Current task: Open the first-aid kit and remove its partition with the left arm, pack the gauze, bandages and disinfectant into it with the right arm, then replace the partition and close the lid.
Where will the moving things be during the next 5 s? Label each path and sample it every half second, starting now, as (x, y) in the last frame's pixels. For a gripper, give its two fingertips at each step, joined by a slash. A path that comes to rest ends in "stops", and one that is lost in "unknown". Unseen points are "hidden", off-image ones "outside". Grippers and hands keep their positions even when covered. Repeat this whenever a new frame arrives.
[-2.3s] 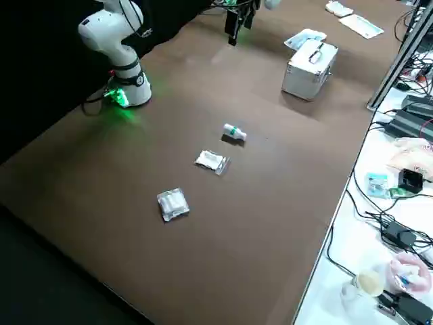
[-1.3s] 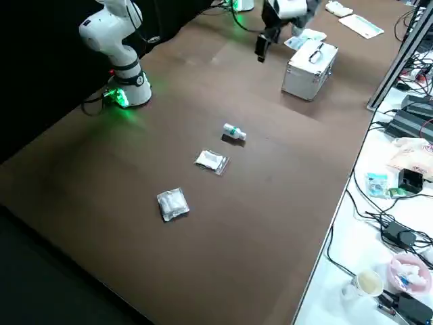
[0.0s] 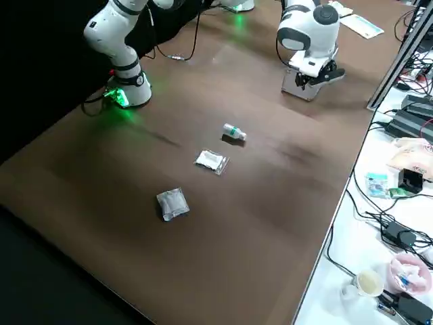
robot's left gripper: outside (335, 3)/outside (327, 23)/(309, 18) (327, 30)/(309, 26) (321, 39)/(303, 35) (323, 41)/(305, 38) (324, 44)/(306, 41) (322, 46)/(306, 43) (318, 47)/(310, 46) (317, 46)/(312, 45) (316, 46)/(314, 46)
robot's right gripper: (304, 88)/(325, 81) (303, 92)/(324, 89) (301, 92)/(321, 91) (300, 91)/(319, 90) stops

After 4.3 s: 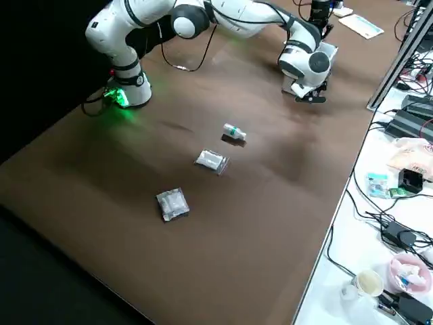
silver first-aid kit with hinged lid: (310, 69) (310, 69) (310, 68) (309, 67) (309, 65) (308, 63) stops
robot's left gripper: (317, 46)/(312, 46) (316, 46)/(314, 46) (317, 45)/(314, 45) (314, 38)/(312, 38) (312, 35)/(309, 34) (307, 32)/(305, 31) (303, 31)/(301, 30) (301, 29)/(298, 28) (297, 29)/(293, 27) (293, 33)/(287, 30) (292, 34)/(280, 27)

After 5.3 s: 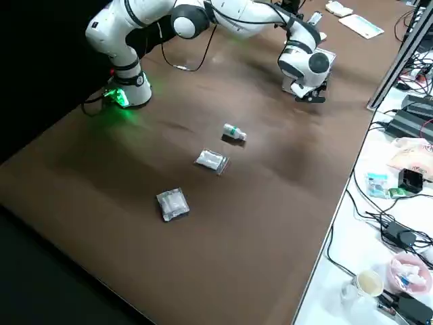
robot's left gripper: (290, 34)/(277, 27) (285, 36)/(273, 28) (284, 36)/(271, 27) (283, 36)/(270, 27) (282, 36)/(270, 27) (282, 26)/(269, 17) (281, 8)/outside outside outside outside outside
robot's right gripper: (298, 90)/(317, 90) (298, 90)/(317, 90) (298, 90)/(317, 90) (298, 90)/(317, 90) (298, 90)/(317, 90) (298, 90)/(317, 90) (298, 90)/(317, 90) (298, 88)/(317, 89) (299, 83)/(319, 81) (292, 82)/(311, 76) (289, 90)/(305, 77)

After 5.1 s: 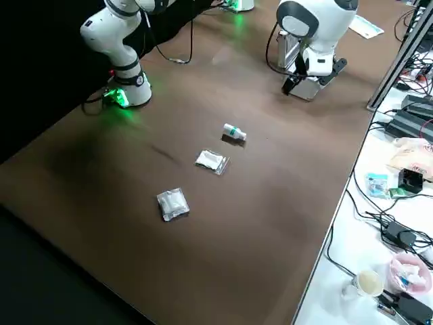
robot's left gripper: outside (326, 13)/(328, 8) (325, 20)/(328, 15) (322, 31)/(328, 27) (328, 36)/(333, 33) (322, 44)/(328, 40) (319, 50)/(323, 46) (316, 54)/(320, 50) (315, 56)/(319, 52) (312, 59)/(317, 54) (309, 59)/(314, 53)
robot's right gripper: (287, 93)/(302, 78) (264, 121)/(273, 105) (244, 142)/(252, 127) (234, 139)/(241, 125) (233, 138)/(239, 125) (230, 137)/(236, 126) (228, 138)/(233, 128) (228, 137)/(232, 130) (231, 134)/(234, 128) (233, 132)/(236, 126) (233, 132)/(237, 125)

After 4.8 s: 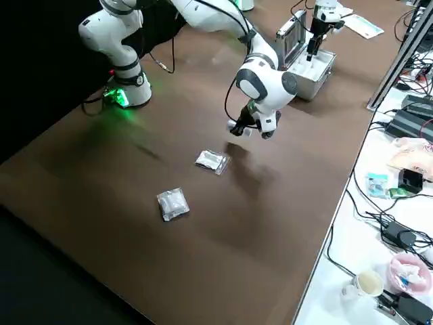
white partition tray: (310, 65) (310, 65) (310, 65) (310, 65) (310, 65) (310, 65) (310, 65) (311, 64) (312, 63) (319, 55) (329, 44)
small white disinfectant bottle: (239, 129) (240, 128) (240, 128) (240, 128) (241, 128) (242, 127) (243, 126) (244, 125) (246, 124) (254, 113) (265, 100)
robot's left gripper: (310, 59)/(315, 53) (308, 60)/(313, 55) (308, 60)/(312, 56) (308, 60)/(311, 57) (307, 60)/(310, 57) (308, 60)/(310, 58) (309, 59)/(310, 58) (310, 59)/(310, 58) (310, 58)/(310, 57) (311, 52)/(311, 52) (316, 46)/(316, 46)
robot's right gripper: (233, 132)/(237, 125) (234, 132)/(237, 125) (234, 132)/(238, 125) (234, 132)/(238, 125) (234, 132)/(238, 125) (235, 131)/(238, 125) (236, 131)/(239, 124) (237, 130)/(241, 123) (240, 127)/(244, 120) (241, 127)/(244, 120) (250, 118)/(255, 111)

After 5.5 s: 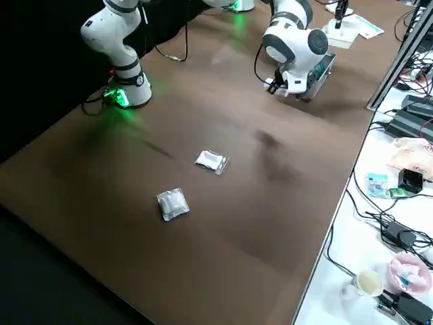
white partition tray: (338, 33) (350, 25) (352, 31) (353, 42) (353, 51) (351, 55) stops
small white disinfectant bottle: (275, 87) (295, 70) (302, 67) (302, 69) (302, 71) (302, 71) (302, 72) hidden hidden hidden (302, 72)
robot's left gripper: (338, 26)/(338, 26) (350, 17)/(350, 16) (353, 22)/(353, 22) (352, 35)/(353, 34) (354, 44)/(354, 44) (351, 51)/(352, 50) (363, 30)/(367, 25) outside outside outside outside
robot's right gripper: (270, 91)/(275, 84) (287, 75)/(292, 68) (305, 68)/(310, 61) (304, 64)/(308, 57) (302, 68)/(310, 58) (301, 70)/(313, 54) (300, 73)/(313, 58) (271, 111)/(285, 96) (240, 154)/(250, 140) (228, 172)/(237, 158) (209, 164)/(217, 150)

